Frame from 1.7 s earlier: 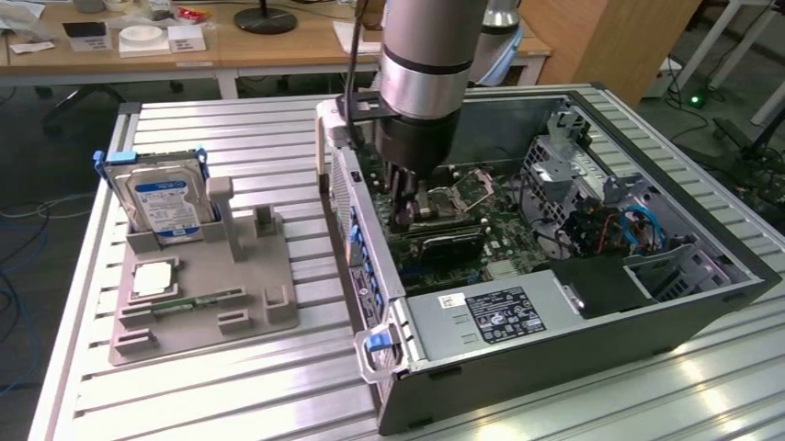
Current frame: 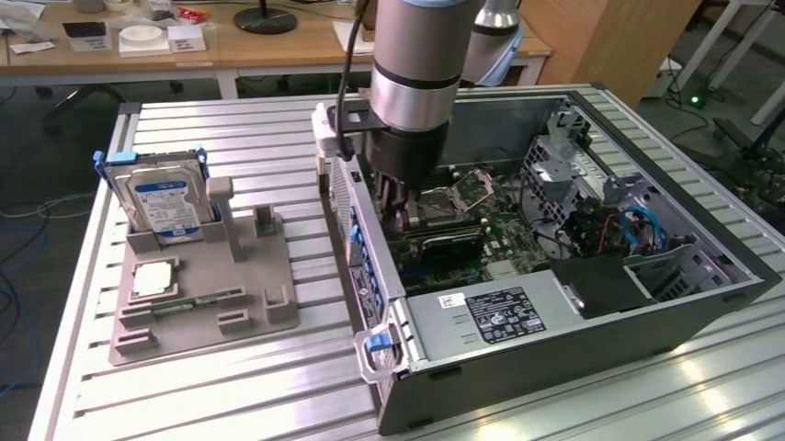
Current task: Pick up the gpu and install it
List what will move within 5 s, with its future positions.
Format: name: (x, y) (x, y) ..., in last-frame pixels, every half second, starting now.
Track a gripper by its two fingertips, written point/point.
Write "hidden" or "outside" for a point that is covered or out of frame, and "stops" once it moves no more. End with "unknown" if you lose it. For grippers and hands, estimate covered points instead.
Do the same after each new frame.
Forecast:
gripper: (389, 238)/(389, 238) (393, 240)/(393, 240) (398, 241)/(398, 241) (398, 241)/(398, 241) (397, 242)/(397, 243) (396, 245)/(396, 245) (395, 246)/(395, 246) (396, 241)/(396, 241) (397, 239)/(397, 240) (404, 238)/(404, 238) (413, 236)/(413, 236)

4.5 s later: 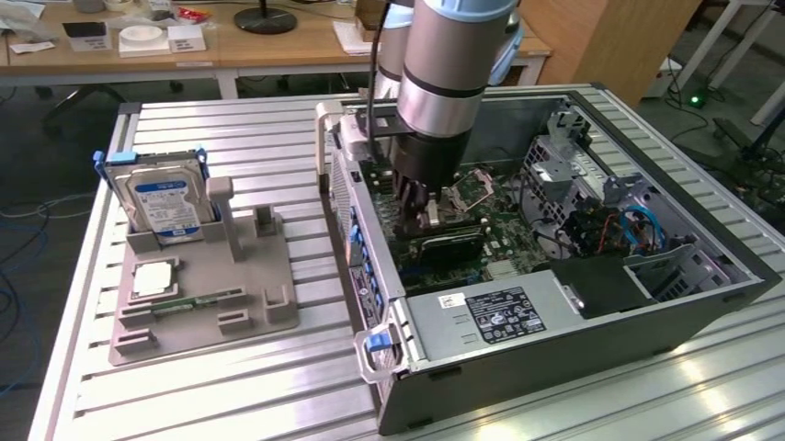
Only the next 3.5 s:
gripper: (404, 238)/(404, 238) (413, 236)/(413, 236) (422, 235)/(422, 235) (428, 234)/(428, 234) stops

